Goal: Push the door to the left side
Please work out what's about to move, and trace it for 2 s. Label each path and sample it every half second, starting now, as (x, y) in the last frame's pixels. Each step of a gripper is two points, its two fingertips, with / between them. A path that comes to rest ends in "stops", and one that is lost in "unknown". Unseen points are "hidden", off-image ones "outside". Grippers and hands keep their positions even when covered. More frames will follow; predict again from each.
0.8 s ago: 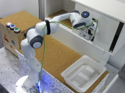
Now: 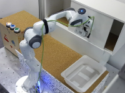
white sliding cabinet door: (89, 24) (86, 23) (83, 21) (80, 20) (77, 18)
gripper: (87, 28)/(85, 27) (84, 26)/(82, 25) (81, 25)/(79, 24) (78, 23)/(76, 22) (74, 22)/(72, 21)

